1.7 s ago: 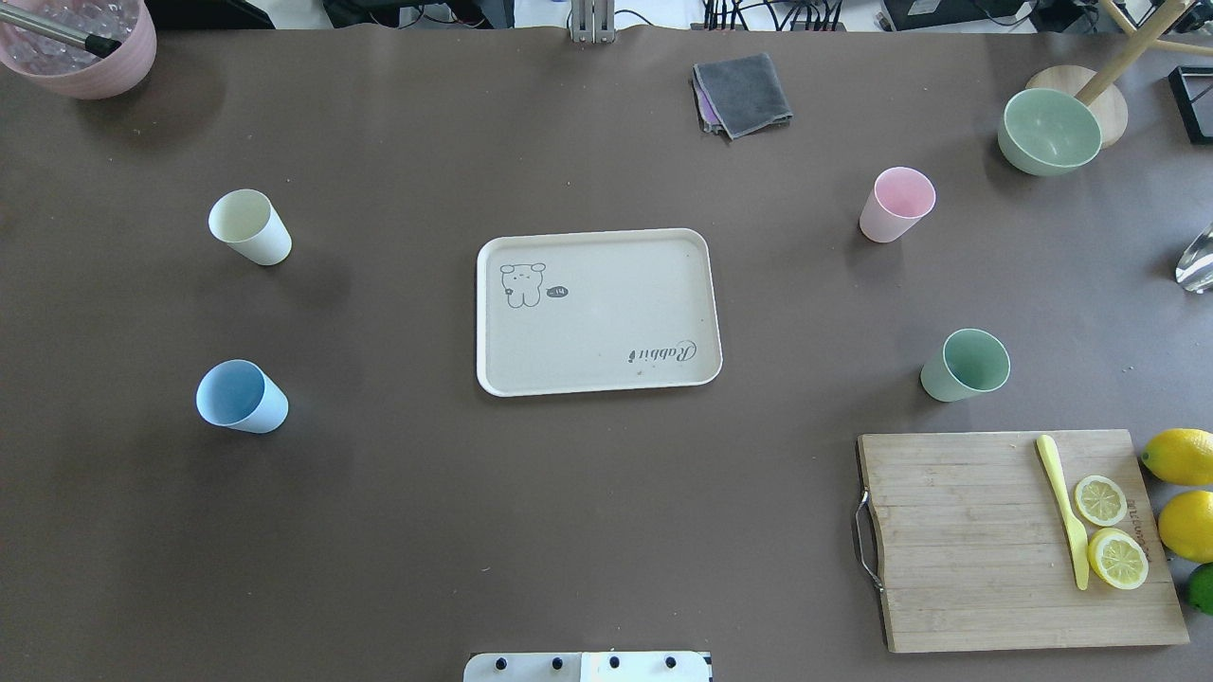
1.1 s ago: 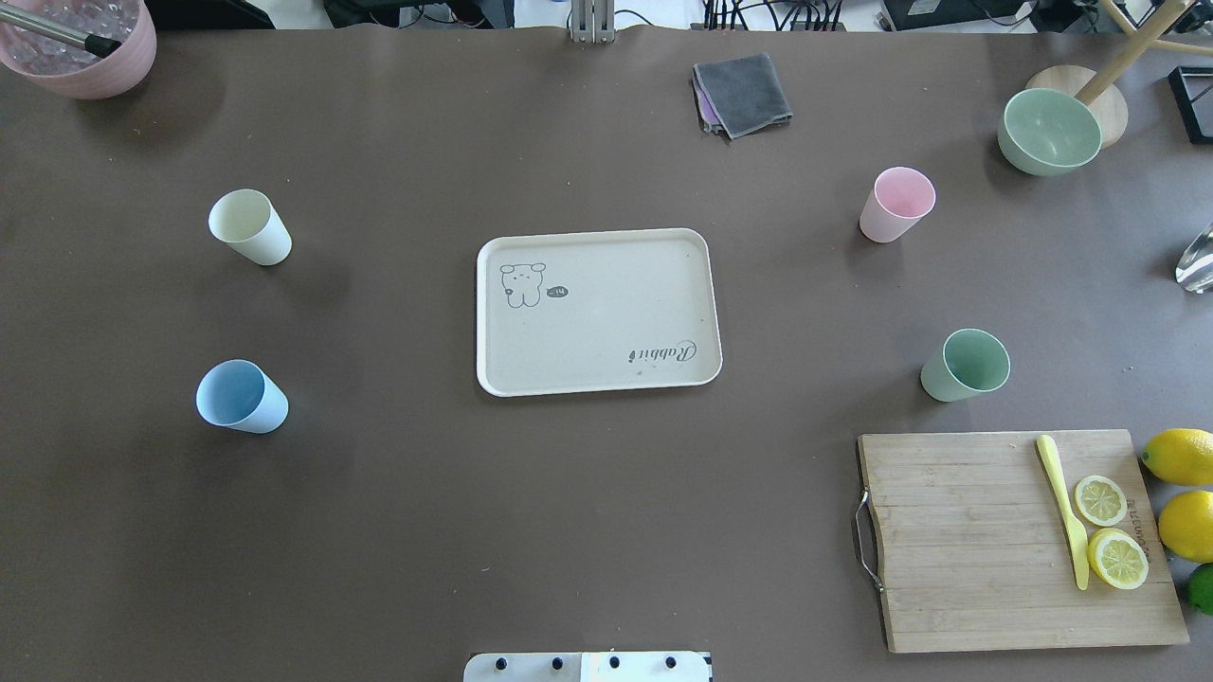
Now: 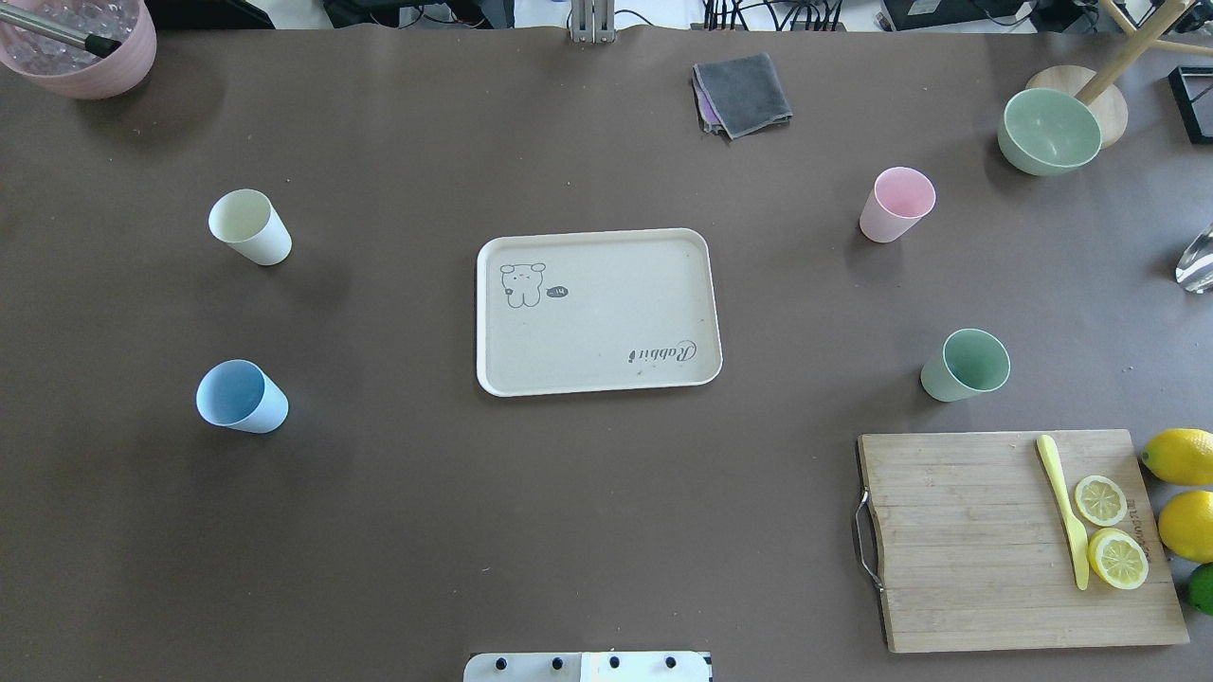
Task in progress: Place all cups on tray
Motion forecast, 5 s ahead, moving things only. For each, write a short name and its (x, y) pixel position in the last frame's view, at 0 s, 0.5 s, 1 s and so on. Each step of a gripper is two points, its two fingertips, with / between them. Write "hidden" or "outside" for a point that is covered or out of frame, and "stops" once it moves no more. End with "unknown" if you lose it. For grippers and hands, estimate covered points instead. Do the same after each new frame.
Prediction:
robot's left gripper: outside outside outside outside outside outside outside outside outside outside/(5, 161) outside/(6, 158)
robot's right gripper: outside outside outside outside outside outside outside outside (1090, 236)/(1156, 230) (984, 283)/(1050, 279) (969, 329)/(1034, 323)

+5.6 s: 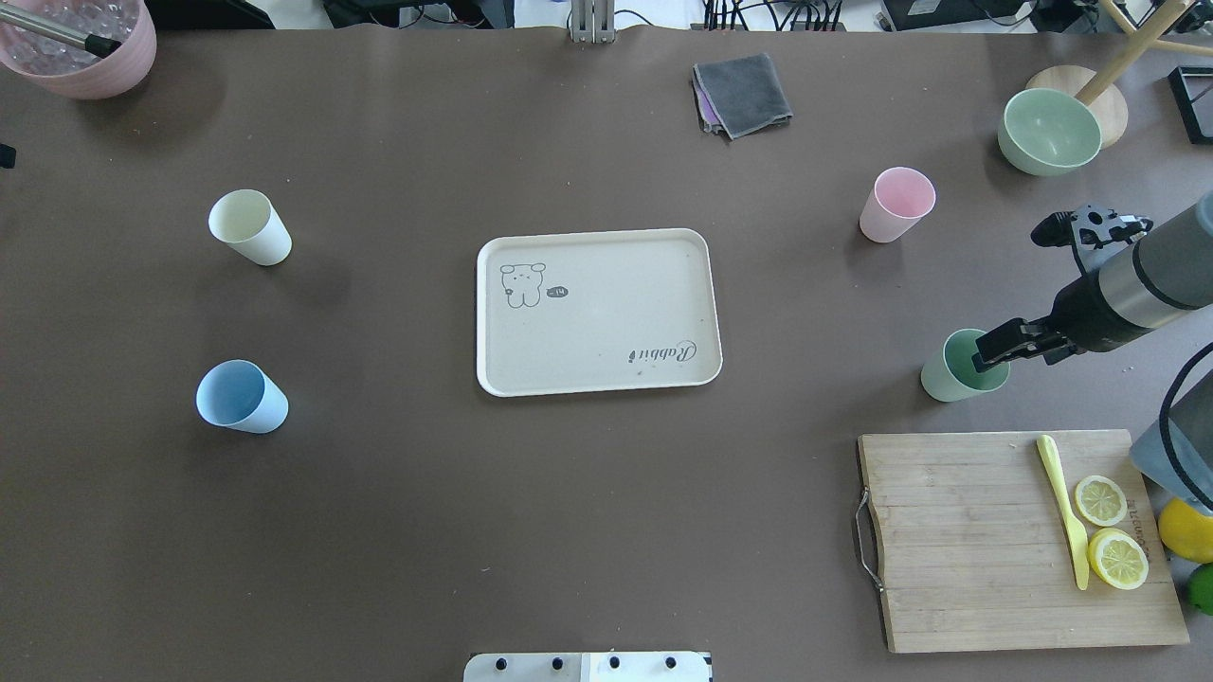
green cup: (965, 366) (965, 366) (965, 355) (966, 325) (929, 275) (876, 243) (821, 243) (779, 256) (738, 274) (670, 298) (662, 312)
blue cup: (243, 396) (243, 396) (243, 396) (243, 396) (243, 396) (243, 396) (243, 396) (262, 389) (304, 366) (384, 301) (425, 292)
robot's left gripper: outside/(10, 159) outside/(40, 178) (13, 191)/(80, 196) (70, 246)/(135, 248) (122, 330)/(184, 336) (165, 371)/(225, 379) (190, 391)/(240, 397) (224, 390)/(230, 391) (276, 373)/(278, 373) (355, 309)/(357, 309) (396, 282)/(398, 282)
robot's right gripper: (976, 364)/(1041, 356) (977, 370)/(1026, 363) (989, 367)/(991, 366) (990, 327)/(992, 326) (957, 272)/(959, 272) (902, 249)/(904, 249) (848, 252)/(851, 252) (809, 260)/(812, 260) (764, 282)/(766, 282) (698, 302)/(700, 303) (682, 321)/(684, 321)

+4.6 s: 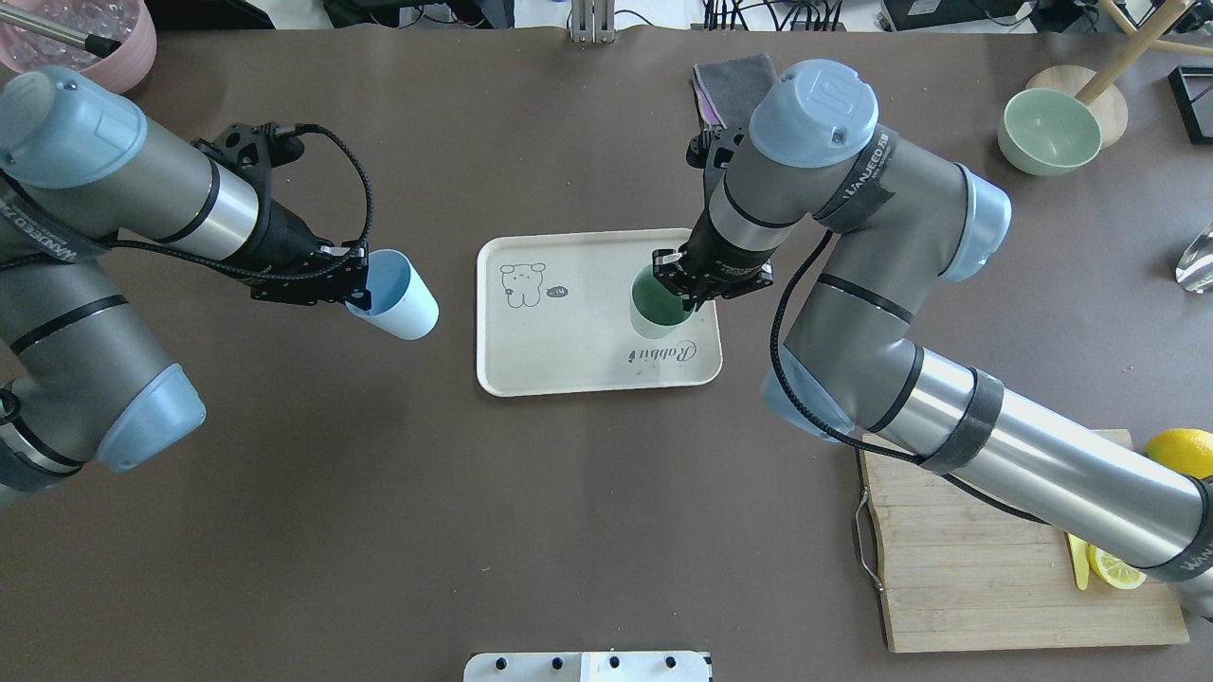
blue cup: (392, 296) (433, 291) (477, 297) (517, 319) stops
pink cup: hidden hidden hidden (897, 205) (897, 205) (897, 205) (897, 205) (897, 205) (893, 205) (868, 177) (825, 145)
robot's left gripper: (364, 302)/(366, 302) (402, 281)/(404, 280) (449, 310)/(452, 310) (494, 326)/(495, 325) (485, 328)/(500, 325) (459, 332)/(523, 320) (402, 289)/(482, 277) (310, 231)/(396, 221) (204, 191)/(292, 193) (133, 155)/(219, 164) (125, 173)/(199, 186)
robot's right gripper: (690, 305)/(692, 306) (682, 323)/(687, 323) (682, 294)/(717, 297) (733, 203)/(804, 215) (852, 145)/(925, 154) (941, 133)/(1014, 137) (922, 175)/(991, 174) (916, 199)/(981, 197) (911, 213)/(945, 212) (897, 187)/(899, 187) (849, 149)/(851, 150)

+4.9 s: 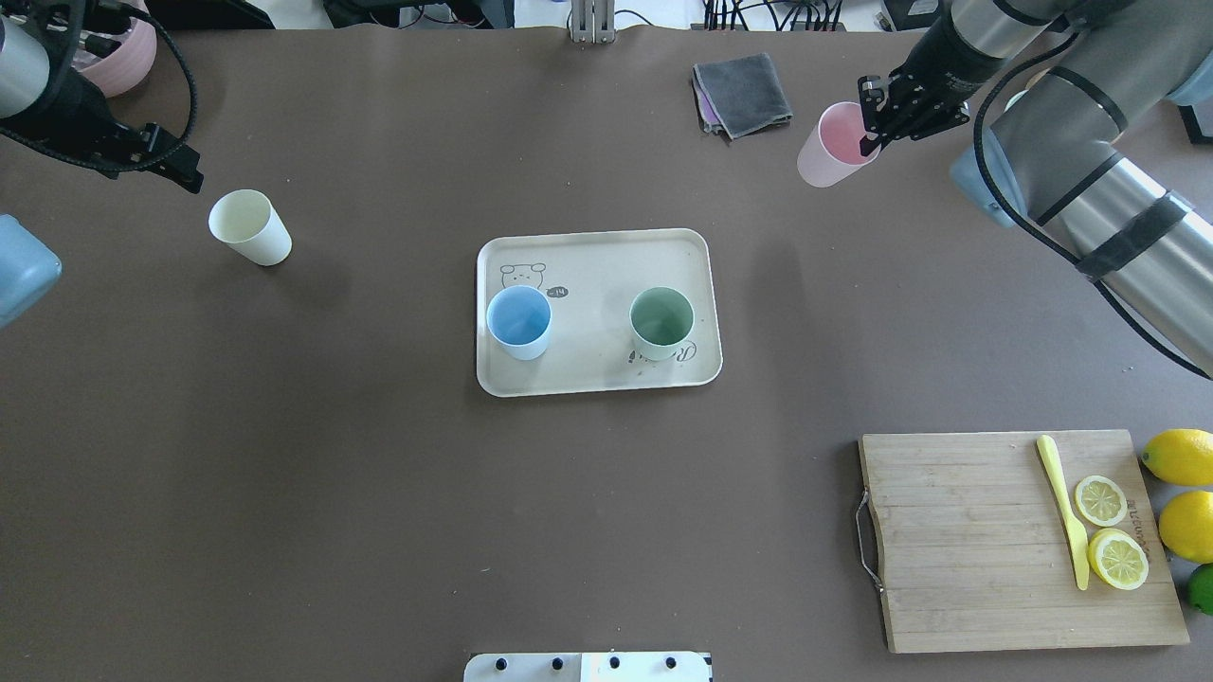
pink cup: (840, 144) (776, 146) (724, 157) (697, 186) (678, 214) (658, 242) stops
cream cup: (250, 227) (250, 227) (250, 227) (262, 221) (318, 192) (374, 164) (431, 198) (487, 234) (522, 260) stops
robot's left gripper: (120, 169)/(196, 183) (147, 174)/(215, 182) (183, 196)/(245, 204) (210, 220)/(249, 225) (265, 194)/(268, 194) (349, 168)/(351, 168) (405, 187)/(408, 187) (469, 231)/(471, 231) (495, 267)/(507, 265) (461, 231)/(519, 225) (303, 130)/(379, 135)
robot's right gripper: (864, 154)/(866, 155) (791, 151)/(793, 152) (750, 165)/(752, 165) (723, 195)/(726, 195) (704, 213)/(706, 213) (685, 245)/(687, 246) (675, 243)/(699, 246) (695, 168)/(763, 176) (749, 133)/(818, 140) (817, 122)/(886, 127) (956, 156)/(1026, 153)

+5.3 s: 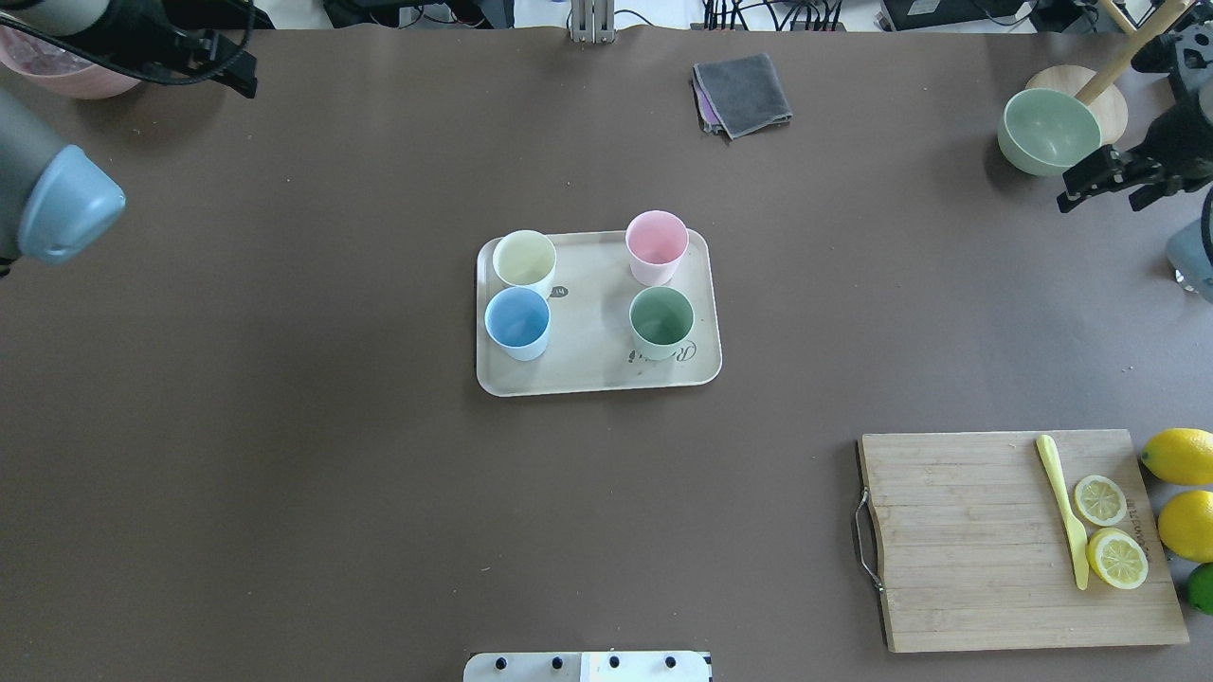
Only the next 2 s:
robot's left gripper: (166, 75)/(246, 89) outside/(49, 94) outside outside outside
robot's right gripper: (1064, 206)/(1133, 203) (1199, 256)/outside outside outside outside

